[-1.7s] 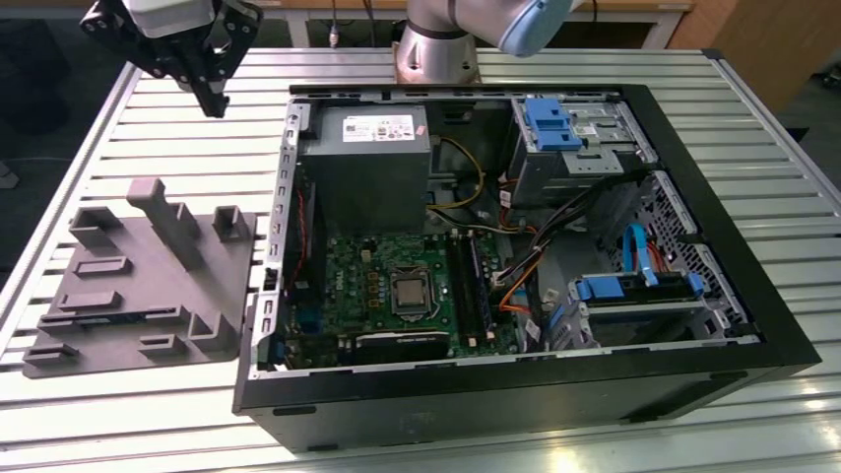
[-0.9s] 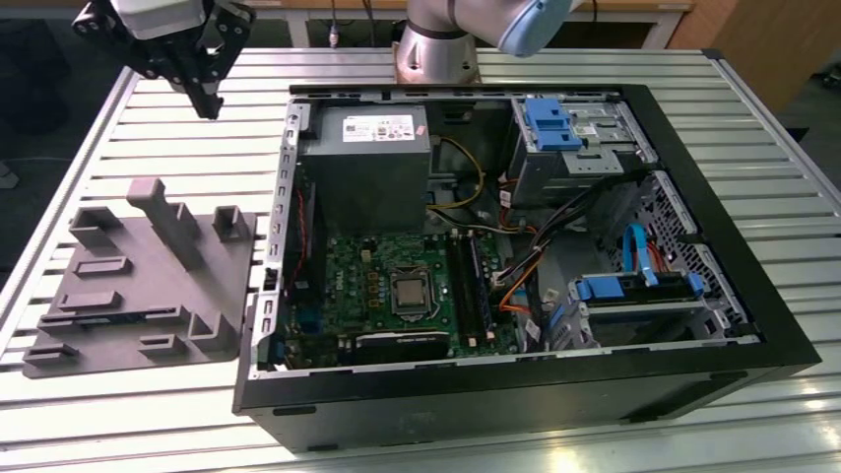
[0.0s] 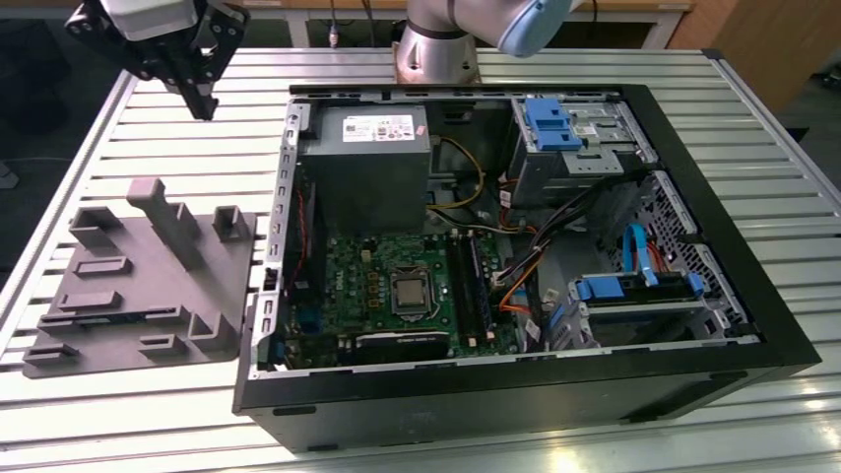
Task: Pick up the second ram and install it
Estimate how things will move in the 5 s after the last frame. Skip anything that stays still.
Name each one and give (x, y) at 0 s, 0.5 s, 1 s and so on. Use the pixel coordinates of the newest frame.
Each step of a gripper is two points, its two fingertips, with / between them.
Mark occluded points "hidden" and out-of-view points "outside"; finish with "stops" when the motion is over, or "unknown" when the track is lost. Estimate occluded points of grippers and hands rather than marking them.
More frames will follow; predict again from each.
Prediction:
black robot gripper: (198, 118)/(208, 118) (195, 119)/(204, 119) (192, 120)/(201, 120) (188, 121)/(197, 121) (185, 121)/(194, 121) (183, 121)/(192, 121) (179, 121)/(189, 121) (176, 122)/(185, 122) (173, 122)/(182, 122) stops

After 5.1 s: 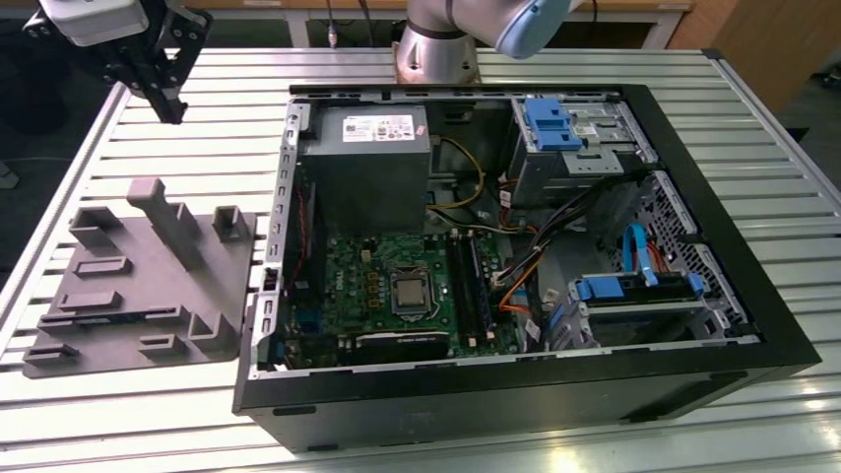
black robot gripper: (167, 122)/(176, 122) (164, 122)/(173, 122) (161, 123)/(170, 123) (157, 123)/(167, 123) (154, 123)/(164, 123) (151, 124)/(161, 124) (148, 125)/(158, 125) (145, 125)/(155, 125) (142, 126)/(152, 126) stops

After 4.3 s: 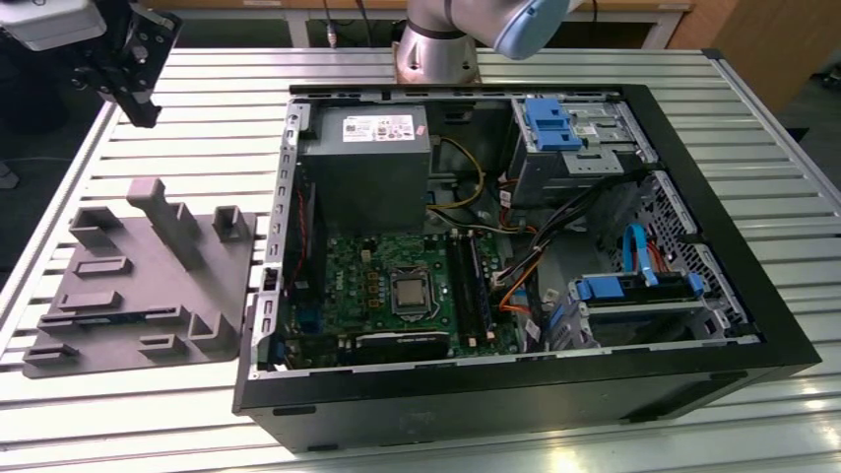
black robot gripper: (141, 126)/(150, 126) (138, 127)/(147, 127) (135, 129)/(145, 129) (133, 130)/(142, 130) (130, 131)/(139, 131) (128, 132)/(137, 132) (125, 133)/(135, 133) (124, 134)/(133, 134) (121, 135)/(131, 135) stops

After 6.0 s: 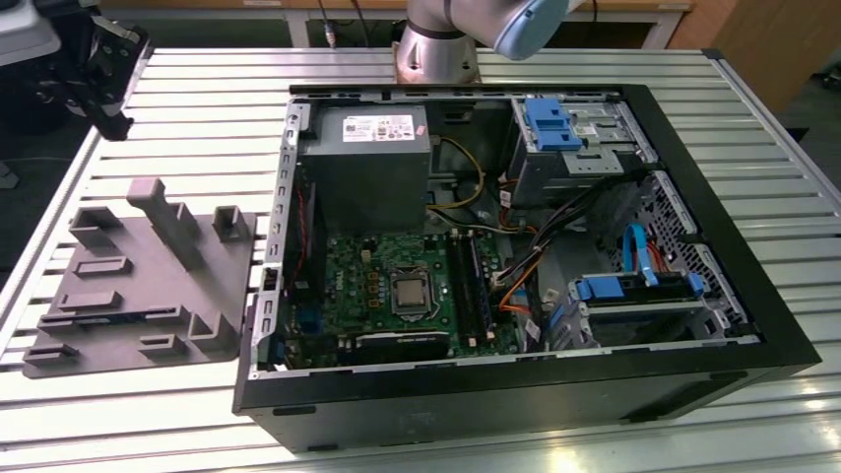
black robot gripper: (112, 139)/(121, 139) (109, 140)/(118, 140) (106, 141)/(116, 141) (104, 142)/(113, 142) (102, 142)/(111, 142) (100, 142)/(109, 142) (97, 142)/(106, 142) (95, 143)/(104, 143) (93, 144)/(102, 144) stops

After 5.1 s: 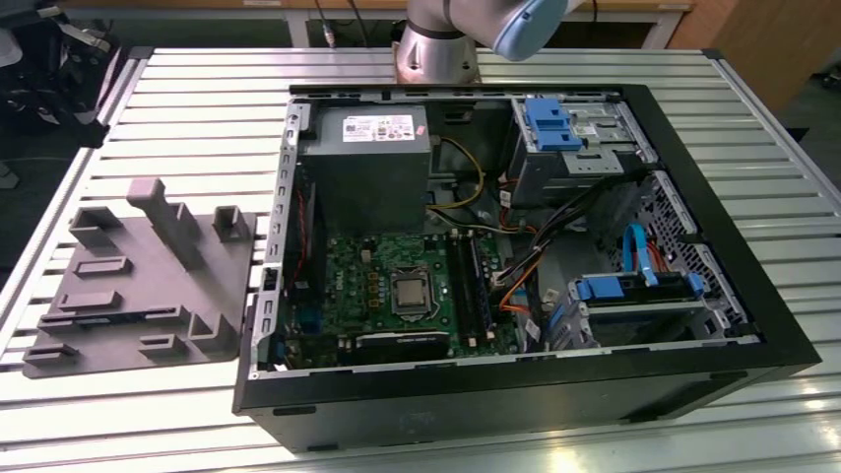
black robot gripper: (87, 147)/(96, 147) (84, 148)/(93, 148) (81, 150)/(90, 150) (78, 152)/(87, 152) (75, 152)/(84, 152) (72, 153)/(81, 153) (70, 154)/(79, 154) (67, 155)/(76, 155) (64, 156)/(74, 156) stops

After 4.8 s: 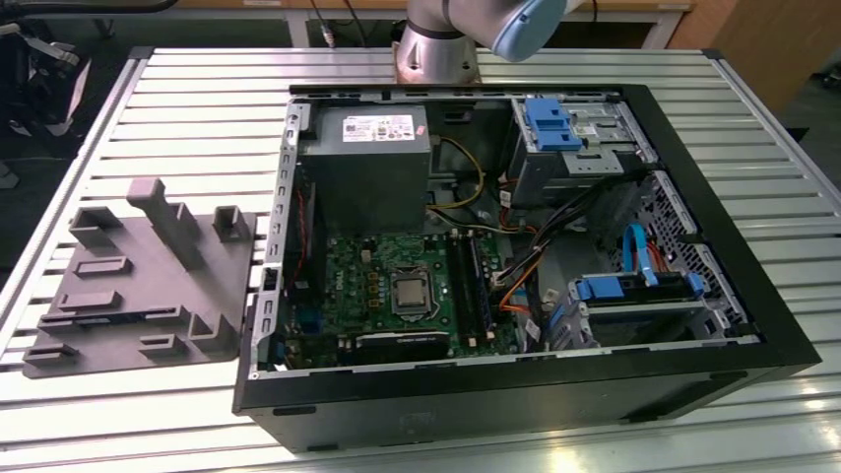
black robot gripper: (59, 158)/(68, 158) (57, 159)/(66, 159) (54, 160)/(63, 160) (51, 161)/(60, 161) (48, 162)/(57, 162) (45, 164)/(54, 164) (41, 166)/(50, 166) (37, 168)/(47, 168) (35, 169)/(44, 169) stops

